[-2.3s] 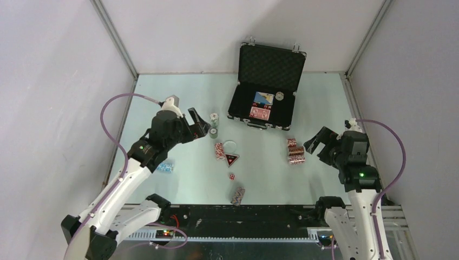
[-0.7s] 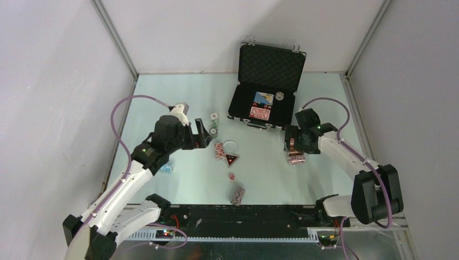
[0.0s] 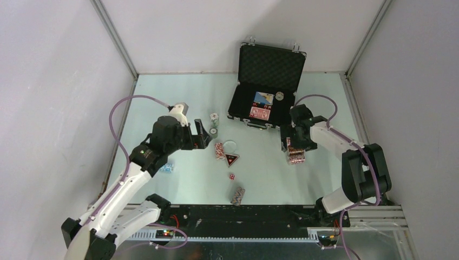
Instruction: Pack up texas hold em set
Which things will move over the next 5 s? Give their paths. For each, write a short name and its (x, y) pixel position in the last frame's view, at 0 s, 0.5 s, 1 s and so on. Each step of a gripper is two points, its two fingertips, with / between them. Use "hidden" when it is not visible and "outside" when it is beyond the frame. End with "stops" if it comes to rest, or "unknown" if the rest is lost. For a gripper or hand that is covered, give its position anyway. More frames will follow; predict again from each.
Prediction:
brown poker chip stack: (296, 151) (296, 151) (295, 151) (294, 147) hidden hidden hidden (287, 116) stops
robot's left gripper: (193, 137)/(211, 137) (193, 138)/(211, 138) (193, 137)/(211, 137) (193, 137)/(211, 137) (193, 136)/(211, 137) (194, 131)/(212, 131) (195, 122)/(214, 122) (195, 121)/(215, 122) (192, 124)/(212, 126) (191, 127)/(211, 128) (194, 124)/(214, 125)
robot's right gripper: (285, 150)/(306, 149) (287, 146)/(308, 146) (288, 151)/(304, 150) (286, 148)/(301, 148) (279, 120)/(293, 117) (275, 111)/(284, 104) (283, 113)/(288, 102) (288, 118)/(292, 106) (283, 122)/(286, 111) (282, 111)/(291, 96) (283, 115)/(303, 113)

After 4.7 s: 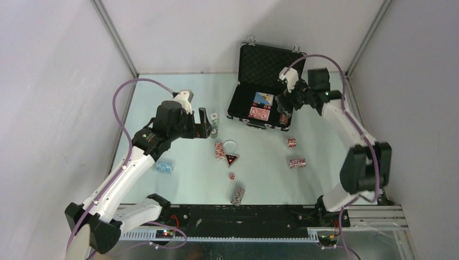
long red-white chip stack: (298, 164) (298, 164) (298, 164) (298, 164) (297, 161) (300, 163) (305, 147) (302, 130) (299, 118) (294, 110) (289, 103)
robot's left gripper: (192, 127)/(212, 128) (195, 125)/(214, 126) (196, 130)/(215, 130) (196, 132)/(215, 132) (197, 131)/(216, 130) (199, 129)/(217, 128) (198, 129)/(217, 129) (195, 136)/(214, 136) (194, 136)/(213, 138) (194, 137)/(213, 141) (200, 141)/(219, 144)
robot's right gripper: (278, 109)/(290, 94) (296, 126)/(315, 133) (301, 158)/(311, 176) (296, 155)/(302, 171) (297, 156)/(301, 166) (300, 158)/(304, 165) (306, 143)/(311, 148) (303, 123)/(308, 128) (301, 107)/(306, 111) (304, 91)/(310, 95) (290, 95)/(295, 97)

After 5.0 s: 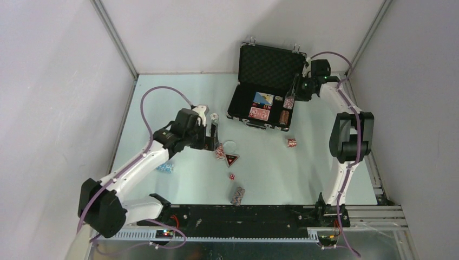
long green chip stack: (214, 121) (214, 121) (214, 121) (214, 121) (214, 121) (213, 120) (217, 118) (226, 118) (233, 123) (240, 127) (250, 127)
robot's left gripper: (200, 142)/(219, 145) (195, 135)/(214, 134) (196, 125)/(215, 124) (202, 126)/(219, 125) (206, 117)/(221, 118) (210, 114)/(217, 114) (212, 109)/(219, 110) (231, 116)/(236, 116) (239, 121)/(243, 120) (239, 121)/(243, 121) (216, 112)/(231, 109)
robot's right gripper: (288, 97)/(294, 98) (289, 99)/(295, 100) (286, 101)/(293, 103) (282, 99)/(298, 104) (278, 104)/(294, 107) (278, 109)/(294, 111) (263, 109)/(275, 108) (239, 125)/(246, 115) (237, 129)/(242, 121) (238, 132)/(241, 126) (251, 126)/(256, 123)

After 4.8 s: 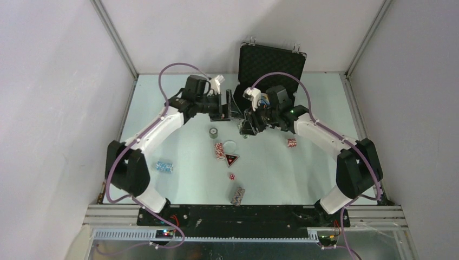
long green chip stack: (244, 130) (260, 123) (272, 115) (275, 110) (276, 105) stops
robot's left gripper: (230, 119)/(243, 117) (205, 121)/(221, 118) (199, 131)/(216, 129) (198, 131)/(215, 129) (197, 131)/(215, 129) (196, 131)/(214, 128) (196, 130)/(214, 128) (189, 127)/(208, 125) (186, 122)/(205, 120) (171, 124)/(191, 121) (171, 136)/(191, 134)
robot's right gripper: (241, 131)/(245, 126) (265, 119)/(272, 119) (268, 109)/(275, 111) (272, 107)/(279, 109) (274, 103)/(281, 105) (273, 96)/(285, 100) (277, 94)/(289, 97) (289, 108)/(309, 112) (297, 117)/(316, 122) (303, 129)/(324, 132) (304, 130)/(324, 132)

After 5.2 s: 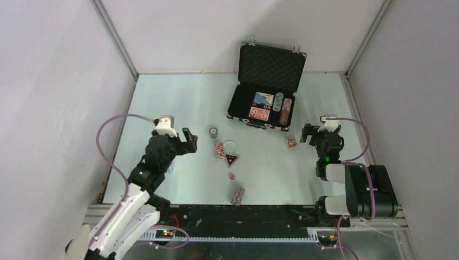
short red-white chip stack: (292, 143) (292, 143) (292, 143) (292, 143) (289, 144) (286, 136) stops
robot's left gripper: (176, 138)/(196, 137) (196, 144)/(214, 143) (200, 149)/(217, 149) (208, 163)/(224, 168) (208, 171)/(223, 178) (215, 175)/(231, 182) (228, 180)/(246, 187) (230, 189)/(244, 195) (237, 196)/(243, 199) (251, 158)/(258, 160) (268, 122)/(274, 123)
robot's right gripper: (304, 127)/(324, 128) (301, 121)/(321, 121) (295, 127)/(315, 130) (284, 146)/(301, 148) (285, 144)/(297, 146) (287, 141)/(289, 141) (282, 138)/(296, 139) (285, 135)/(299, 137) (287, 134)/(302, 136) (292, 132)/(307, 136) (299, 132)/(313, 136)

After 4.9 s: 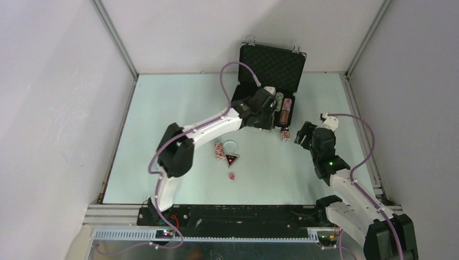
robot's left gripper: (265, 125)/(272, 126) (271, 113)/(277, 114) (274, 115)/(280, 116) (262, 111)/(280, 113) (219, 135)/(238, 139) (195, 155)/(214, 159) (193, 163)/(211, 167) (187, 162)/(206, 164) (191, 149)/(211, 151) (184, 141)/(205, 140) (182, 131)/(202, 127)
robot's right gripper: (299, 132)/(313, 136) (300, 131)/(314, 136) (300, 131)/(313, 136) (299, 131)/(313, 136) (296, 131)/(310, 135) (294, 132)/(308, 135) (292, 132)/(307, 134) (286, 139)/(304, 141) (284, 131)/(304, 132) (272, 131)/(291, 128) (280, 126)/(299, 124)

